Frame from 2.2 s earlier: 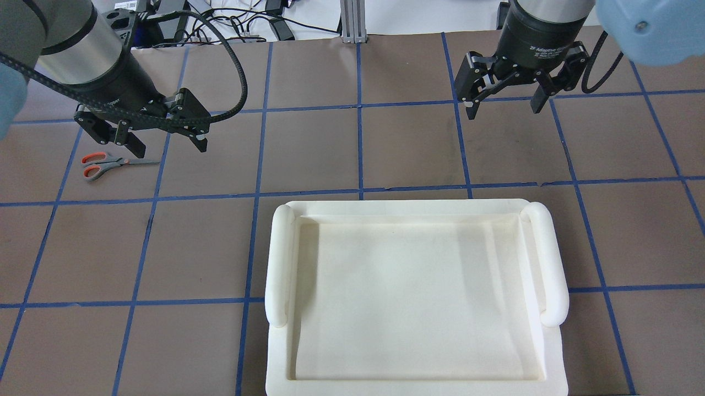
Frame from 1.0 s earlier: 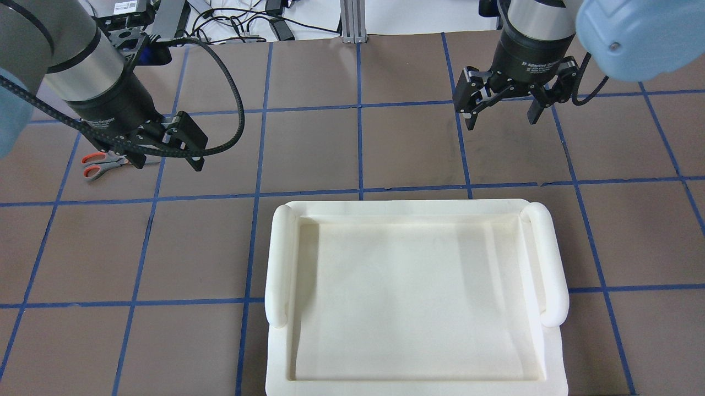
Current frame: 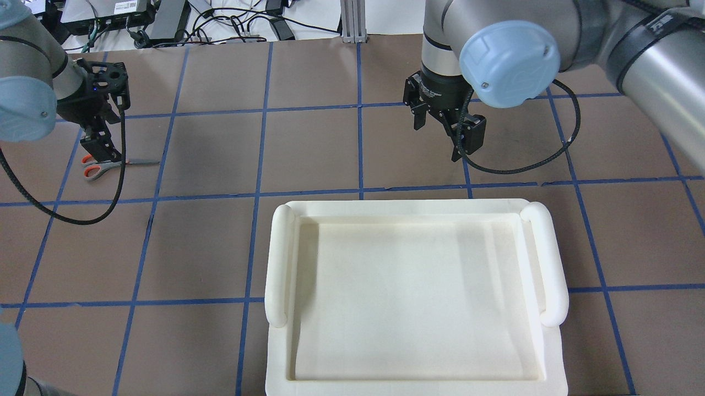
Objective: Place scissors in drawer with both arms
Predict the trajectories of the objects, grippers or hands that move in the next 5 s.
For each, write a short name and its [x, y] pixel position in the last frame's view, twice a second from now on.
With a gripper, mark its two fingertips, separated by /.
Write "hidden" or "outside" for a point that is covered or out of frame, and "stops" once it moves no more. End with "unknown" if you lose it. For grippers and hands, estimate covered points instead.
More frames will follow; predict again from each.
orange-handled scissors: [112, 164] [112, 164] [112, 164] [112, 164] [112, 164] [112, 164] [112, 164] [112, 164] [112, 164] [106, 153] [103, 139]
robot's left gripper: [119, 127]/[123, 162] [120, 131]/[109, 159] [118, 142]/[105, 167] [120, 150]/[113, 175] [126, 158]/[119, 181] [124, 158]/[117, 178] [122, 155]/[116, 173] [122, 159]/[119, 170] [121, 159]/[118, 169] [118, 153]/[114, 164] [114, 135]/[110, 147]
robot's right gripper: [422, 128]/[457, 157] [399, 143]/[419, 175] [395, 157]/[407, 189] [388, 164]/[397, 196] [384, 161]/[397, 193] [380, 150]/[406, 179] [382, 143]/[399, 177] [381, 159]/[387, 191] [387, 174]/[391, 204] [392, 183]/[396, 213] [393, 187]/[398, 216]

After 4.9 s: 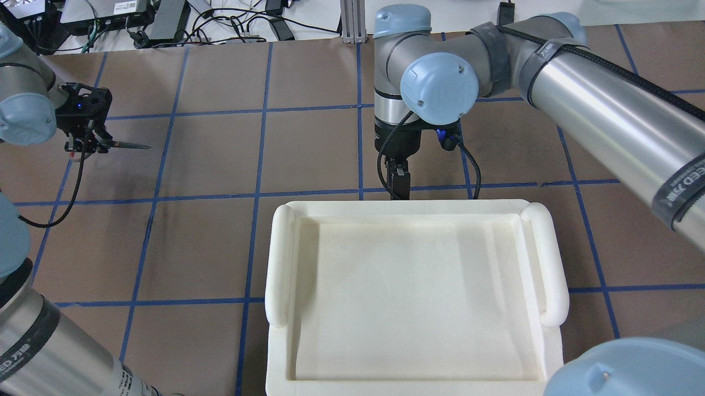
orange-handled scissors: [101, 144] [106, 129] [107, 122] [119, 117] [136, 123] [148, 128] [160, 130] [172, 132] stops
wooden drawer with white handle: hidden hidden hidden hidden hidden hidden hidden [391, 242] [392, 240] [394, 234] [393, 224]
robot's left gripper: [113, 142]/[109, 153] [119, 126]/[114, 138] [119, 119]/[114, 131] [132, 112]/[126, 125] [153, 118]/[147, 132] [152, 124]/[146, 140] [180, 124]/[175, 140] [185, 128]/[179, 143] stops
robot's right gripper: [394, 186]/[398, 215] [393, 189]/[397, 217] [393, 191]/[396, 219] [393, 195]/[396, 223] [393, 200]/[397, 227] [392, 198]/[396, 226] [386, 183]/[391, 212] [384, 174]/[390, 204] [384, 169]/[391, 199] [387, 159]/[396, 189] [390, 150]/[401, 180]

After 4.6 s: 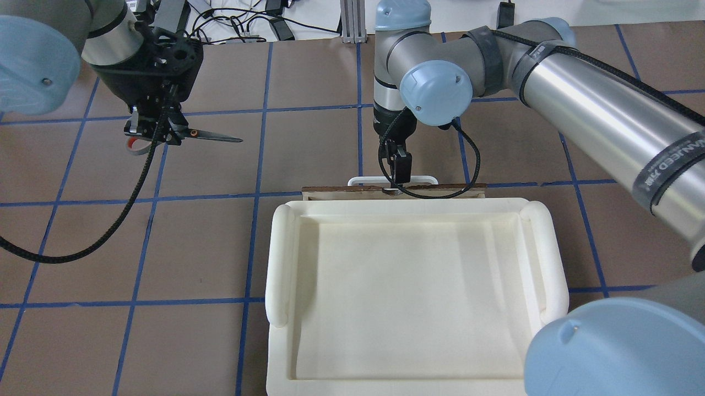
orange-handled scissors: [174, 133] [172, 134] [171, 135] [170, 136] [170, 136] [170, 137] [170, 137] [170, 137] [171, 137] [199, 139] [266, 145]
wooden drawer with white handle: [394, 233] [393, 222] [392, 212] [392, 205] [391, 199] [393, 193] [394, 186] stops
robot's left gripper: [185, 130]/[179, 145] [183, 130]/[178, 145] [182, 131]/[177, 146] [181, 131]/[175, 147] [181, 132]/[176, 147] [181, 133]/[176, 148] [182, 134]/[176, 149] [182, 134]/[176, 149] [182, 135]/[176, 150] [188, 131]/[182, 146] [271, 140]/[267, 155]
robot's right gripper: [387, 158]/[397, 188] [390, 148]/[400, 178] [386, 140]/[397, 169] [383, 133]/[393, 162] [383, 129]/[393, 158] [386, 125]/[396, 153] [388, 115]/[398, 144] [389, 113]/[399, 142] [392, 98]/[406, 128] [411, 75]/[450, 99] [451, 60]/[506, 70]

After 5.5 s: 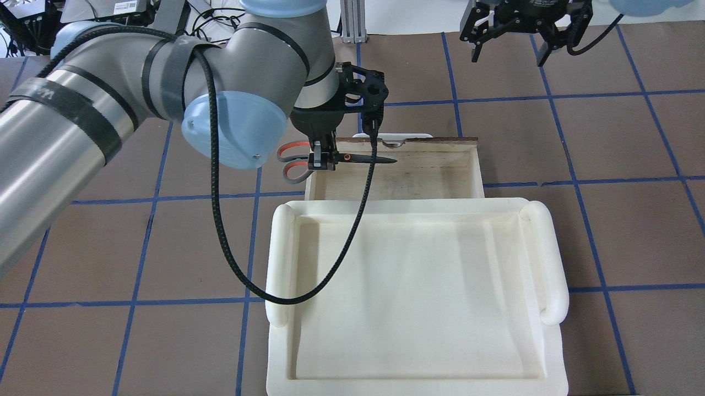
orange-handled scissors: [326, 160] [356, 162] [365, 176] [369, 186] [375, 192] [376, 197] [376, 199] stops
robot's left gripper: [340, 153]/[339, 168] [360, 155]/[360, 170] [370, 170]/[370, 185] [371, 183]/[371, 197] [376, 188]/[376, 203] [379, 195]/[379, 209] [379, 199]/[378, 213] [379, 201]/[379, 215] [379, 198]/[379, 217] [381, 180]/[381, 205] [361, 133]/[363, 160]
robot's right gripper: [481, 58]/[541, 61] [508, 55]/[569, 58] [508, 60]/[569, 62] [510, 63]/[570, 65] [507, 72]/[566, 75] [507, 74]/[568, 77] [507, 76]/[568, 78] [508, 77]/[568, 79] [506, 78]/[566, 80] [506, 80]/[567, 82] [496, 84]/[556, 85]

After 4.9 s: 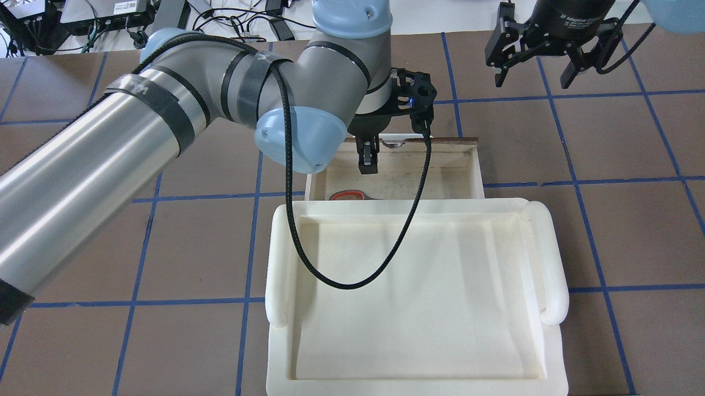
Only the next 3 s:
robot's left gripper: [371, 145]/[372, 172] [323, 116]/[327, 143] [243, 107]/[262, 130] [198, 132]/[228, 148] [154, 131]/[206, 145] [150, 141]/[208, 143] [151, 145]/[209, 145]
robot's right gripper: [500, 82]/[561, 83] [489, 87]/[549, 88] [480, 93]/[540, 94] stops

